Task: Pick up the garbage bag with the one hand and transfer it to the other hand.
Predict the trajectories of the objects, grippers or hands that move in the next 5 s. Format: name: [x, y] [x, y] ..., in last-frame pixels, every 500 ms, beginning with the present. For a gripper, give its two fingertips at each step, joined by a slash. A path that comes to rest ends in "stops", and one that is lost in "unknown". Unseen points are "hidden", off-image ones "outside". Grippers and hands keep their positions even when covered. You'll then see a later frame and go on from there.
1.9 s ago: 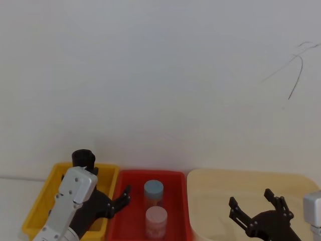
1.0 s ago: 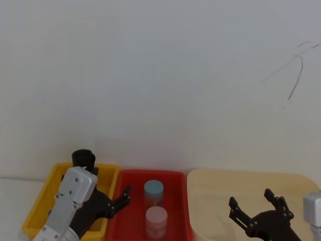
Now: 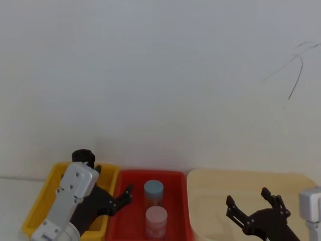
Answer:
left gripper: [99, 167]/[131, 186] [84, 152]/[116, 170] [60, 150]/[92, 166] [39, 162]/[70, 179] [44, 169]/[73, 187] [59, 170]/[85, 188] [68, 175]/[92, 190] [71, 175]/[94, 191] [74, 176]/[95, 191] [76, 177]/[93, 191] [78, 178]/[90, 190]
right gripper: [229, 198]/[264, 190] [207, 180]/[241, 174] [183, 173]/[216, 168] [159, 183]/[192, 177] [139, 194]/[173, 186] [131, 206]/[164, 196] [134, 208]/[165, 198] [137, 214]/[168, 203] [140, 220]/[171, 208] [143, 219]/[169, 209] [145, 219]/[167, 210]

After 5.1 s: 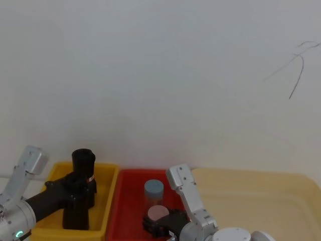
black garbage bag roll: [76, 203] [76, 203] [76, 203] [78, 192] [103, 165] [131, 143] [166, 142] [199, 142] [215, 143] [218, 141] [220, 140]
pink-lidded toothpick jar: [158, 221] [158, 221] [158, 221] [156, 211] [184, 185] [213, 166] [246, 173] [270, 187] [255, 217] [238, 208] [239, 208]
left gripper: [78, 178]/[90, 190] [78, 178]/[90, 190] [78, 178]/[90, 190] [81, 167]/[93, 180] [104, 139]/[117, 150] [130, 116]/[144, 126] [168, 115]/[180, 126] [201, 115]/[213, 126] [217, 115]/[229, 126] [220, 113]/[233, 123] [221, 113]/[234, 123]
right gripper: [145, 219]/[167, 210] [145, 219]/[167, 210] [145, 219]/[167, 210] [144, 207]/[166, 199] [172, 180]/[194, 172] [201, 159]/[224, 152] [234, 165]/[258, 160] [259, 170]/[285, 167] [255, 173]/[286, 171] [249, 173]/[284, 171] [235, 172]/[268, 166]

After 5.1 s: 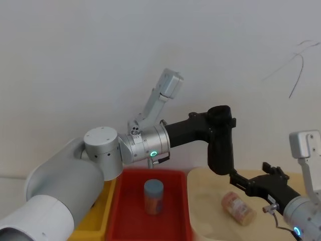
black garbage bag roll: [220, 140] [220, 140] [220, 140] [220, 140] [220, 140] [220, 140] [220, 140] [219, 140] [219, 140] [232, 139] [252, 137]
left gripper: [222, 112]/[234, 123] [222, 112]/[234, 123] [222, 112]/[234, 123] [222, 112]/[234, 123] [222, 112]/[234, 123] [222, 112]/[234, 123] [222, 112]/[234, 123] [222, 112]/[234, 123] [221, 112]/[236, 123] [220, 112]/[238, 125] [219, 111]/[241, 128]
right gripper: [232, 172]/[265, 165] [214, 169]/[243, 154] [204, 155]/[233, 144] [208, 152]/[239, 141] [205, 149]/[236, 139] [198, 147]/[228, 139] [199, 144]/[228, 138] [203, 143]/[226, 138] [204, 143]/[226, 138] [216, 142]/[239, 137] [238, 141]/[261, 136]

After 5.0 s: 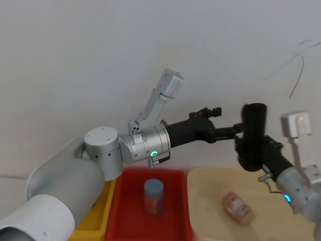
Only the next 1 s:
black garbage bag roll: [252, 137] [273, 146] [257, 192]
right gripper: [238, 141]/[261, 136] [257, 146]/[282, 143] [246, 153]/[268, 147]

